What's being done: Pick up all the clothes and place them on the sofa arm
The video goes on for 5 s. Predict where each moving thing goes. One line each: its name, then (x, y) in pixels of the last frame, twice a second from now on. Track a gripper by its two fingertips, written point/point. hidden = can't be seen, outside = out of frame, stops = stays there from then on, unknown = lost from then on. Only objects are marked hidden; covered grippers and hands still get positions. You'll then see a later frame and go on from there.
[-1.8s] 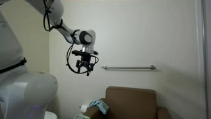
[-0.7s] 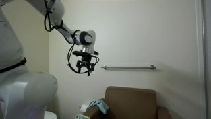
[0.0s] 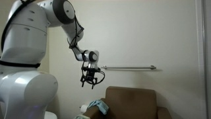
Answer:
light green patterned towel: (82, 118) (82, 118) (82, 118) (82, 118) (82, 118) (81, 118) (80, 118) (81, 112) (82, 103) (82, 97) (85, 95)
gripper: (92, 89)/(83, 87) (89, 93)/(80, 90) (88, 100)/(79, 99) (84, 118)/(73, 118) outside outside outside (81, 106)/(80, 106) (81, 84)/(81, 84) (82, 76)/(82, 76) (83, 77)/(83, 77)

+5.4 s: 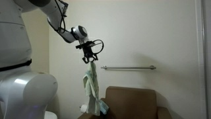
light green patterned towel: (92, 89) (108, 79) (131, 75) (128, 74) (125, 73) (126, 74) (131, 76) (134, 75) (153, 79) (167, 94) (163, 101)
gripper: (93, 66)/(92, 66) (108, 53)/(108, 53) (121, 50)/(121, 50) (120, 50)/(120, 50) (120, 51)/(120, 51) (126, 53)/(126, 53) (132, 53)/(132, 53) (132, 53)/(132, 53) (153, 47)/(153, 47) (166, 65)/(165, 65) (167, 70)/(167, 70)

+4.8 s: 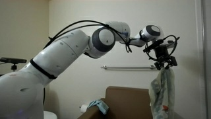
light green patterned towel: (162, 103) (164, 99) (157, 97) (157, 99) (159, 101) (161, 103) (163, 105) (164, 109) (165, 112) (170, 114) (173, 115)
gripper: (167, 74)/(167, 74) (166, 69)/(166, 70) (157, 71)/(157, 71) (158, 75)/(158, 75) (161, 82)/(161, 82) (162, 82)/(162, 82) (166, 84)/(166, 84) (164, 92)/(164, 91) (167, 98)/(167, 98) (174, 102)/(174, 102) (175, 104)/(175, 104)

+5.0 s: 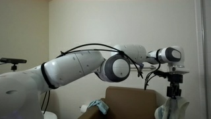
light green patterned towel: (173, 115) (175, 114) (179, 116) (191, 117) hidden hidden hidden hidden hidden hidden hidden
gripper: (175, 104)/(175, 104) (177, 101)/(177, 101) (181, 104)/(181, 104) (197, 111)/(197, 111) (183, 107)/(188, 108) (169, 102)/(178, 103) (161, 99)/(167, 102) (149, 105)/(152, 111) outside outside outside

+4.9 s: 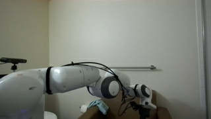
gripper: outside outside outside outside outside outside outside outside outside outside (136, 108)/(136, 108)

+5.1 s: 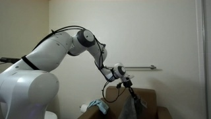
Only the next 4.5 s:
dark gray towel: (133, 112) (141, 101) (147, 101) (151, 98) (158, 102) (169, 110) hidden hidden hidden hidden
gripper: (136, 101)/(136, 101) (146, 88)/(146, 88) (150, 90)/(150, 90) (156, 84)/(156, 84) (161, 89)/(161, 89) (173, 97)/(173, 97) (179, 101)/(180, 101) (177, 101)/(181, 99) (175, 98)/(182, 95) (153, 98)/(156, 96)

